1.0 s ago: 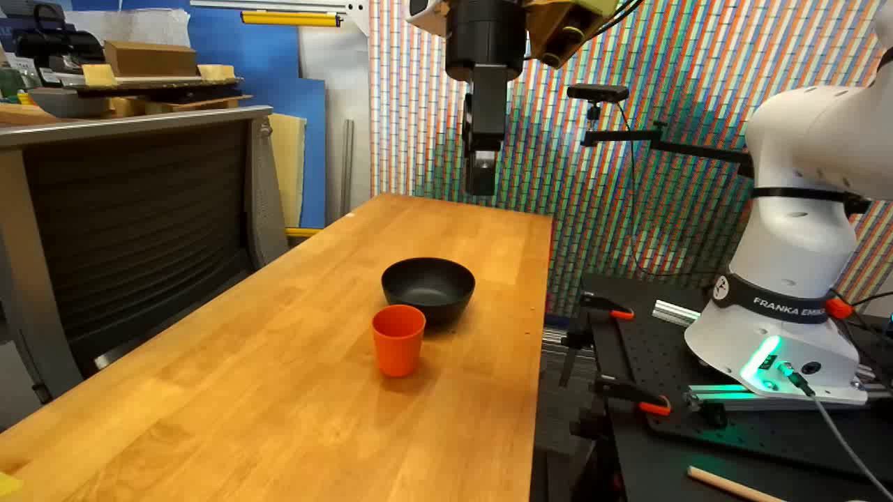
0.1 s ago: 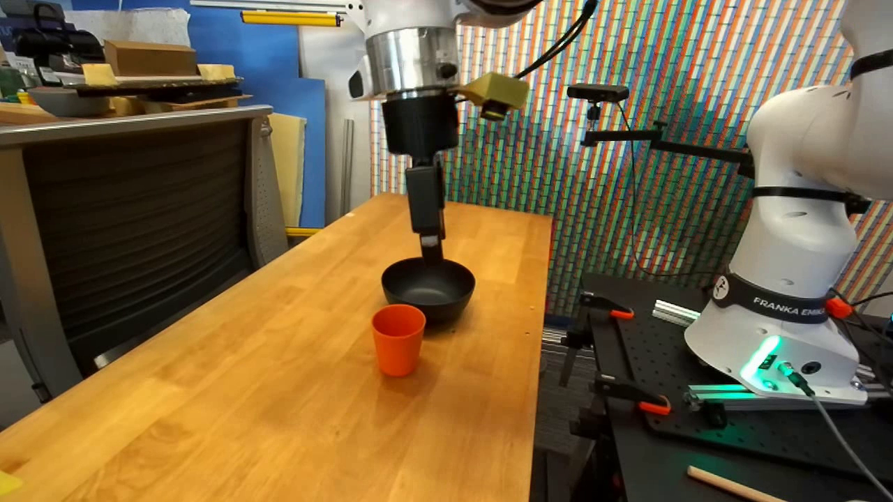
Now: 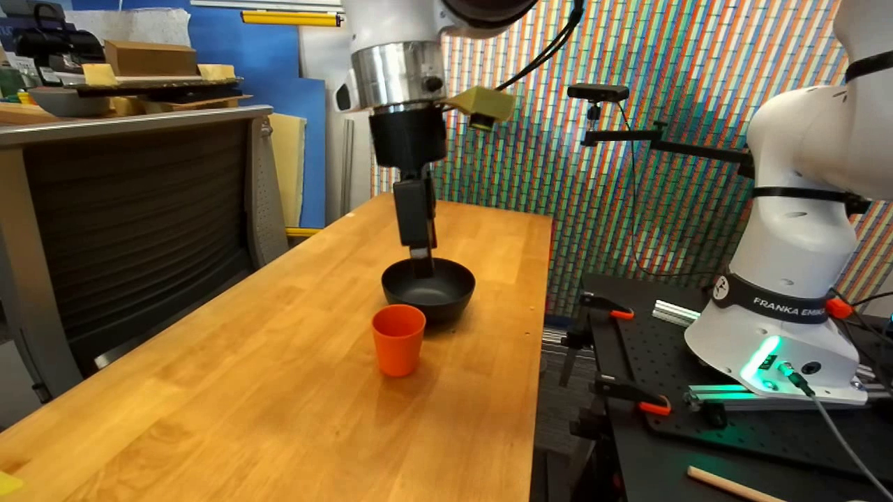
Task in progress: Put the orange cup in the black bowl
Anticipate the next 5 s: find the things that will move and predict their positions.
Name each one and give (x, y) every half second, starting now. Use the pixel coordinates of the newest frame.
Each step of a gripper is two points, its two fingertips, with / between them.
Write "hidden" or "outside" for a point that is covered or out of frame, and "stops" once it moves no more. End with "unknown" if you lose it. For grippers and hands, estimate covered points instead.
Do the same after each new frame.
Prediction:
orange cup: (399, 340) (399, 340) (399, 340) (400, 340) (409, 314) (419, 281) (430, 248) (430, 258) (429, 274) (427, 288) (421, 291)
gripper: (429, 248)/(426, 275) (391, 287)/(379, 323) (395, 313)/(381, 350) (406, 344)/(396, 374) (405, 361)/(402, 368) (391, 335)/(390, 337) (413, 257)/(411, 259) (441, 267)/(439, 269) (429, 275)/(427, 277) (415, 284)/(403, 294) (409, 249)/(370, 268)

